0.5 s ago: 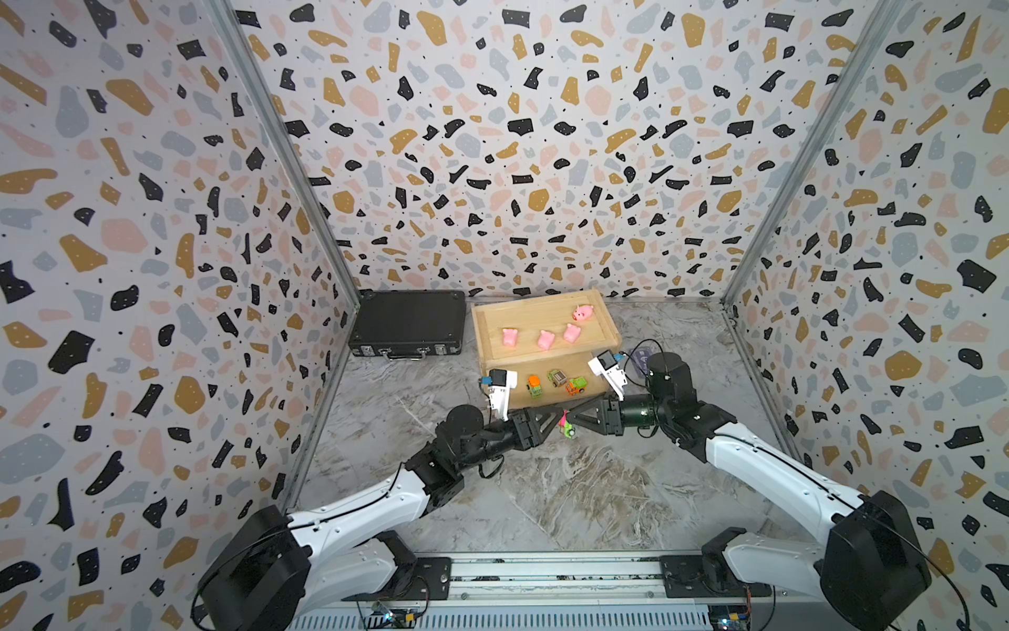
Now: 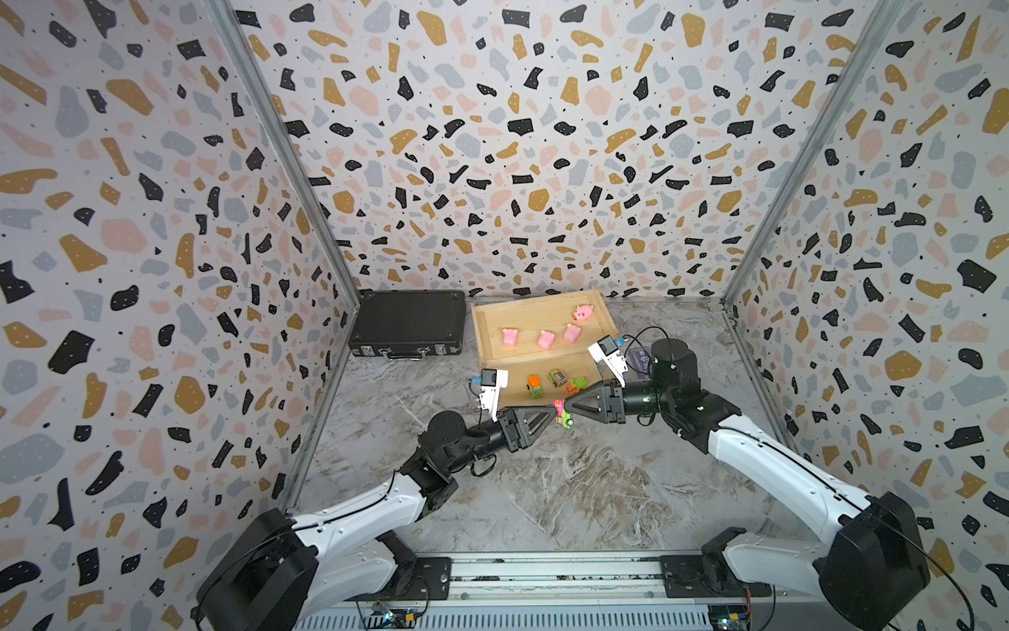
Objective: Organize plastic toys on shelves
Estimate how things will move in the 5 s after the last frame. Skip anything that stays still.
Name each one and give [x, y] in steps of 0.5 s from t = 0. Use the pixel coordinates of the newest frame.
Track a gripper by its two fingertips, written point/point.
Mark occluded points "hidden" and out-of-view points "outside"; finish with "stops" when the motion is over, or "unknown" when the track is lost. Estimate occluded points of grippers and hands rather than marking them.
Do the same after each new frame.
pink and green toy car: [561, 413] [562, 413] [563, 413] [539, 414] [475, 411] hidden hidden hidden [497, 377] stops
left gripper: [553, 407]/[553, 416] [556, 406]/[556, 416] [559, 406]/[559, 415] [538, 409]/[537, 418] [474, 408]/[481, 414] [458, 393]/[467, 401] [470, 379]/[477, 390] [483, 371]/[487, 383] [492, 372]/[494, 383] stops
right gripper: [564, 404]/[566, 412] [564, 402]/[565, 411] [563, 401]/[565, 410] [585, 394]/[593, 407] [602, 392]/[612, 408] [605, 395]/[615, 410] [605, 399]/[615, 412] [605, 402]/[615, 414] [604, 404]/[615, 416] [604, 404]/[615, 416] [612, 401]/[621, 415]

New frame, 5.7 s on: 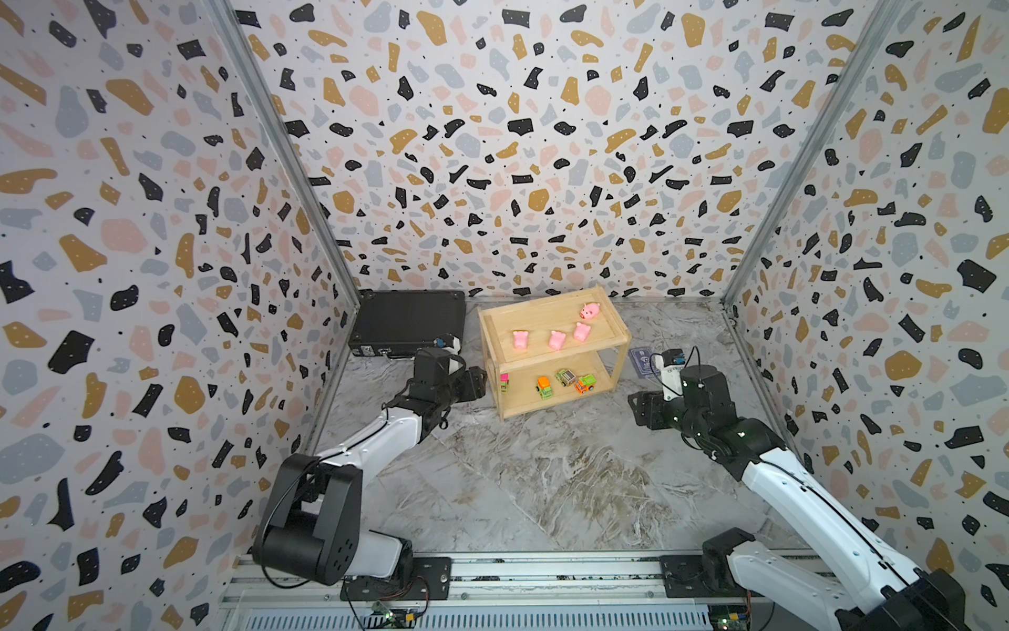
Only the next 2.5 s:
left gripper: [484, 371]/[486, 390] [445, 381]/[457, 398] [428, 386]/[442, 399] [433, 397]/[447, 403] [437, 401]/[451, 405] [441, 401]/[454, 405]
right gripper: [627, 396]/[634, 412] [673, 389]/[671, 409] [688, 391]/[682, 410] [678, 398]/[672, 417] [668, 393]/[664, 413] [667, 393]/[662, 413]

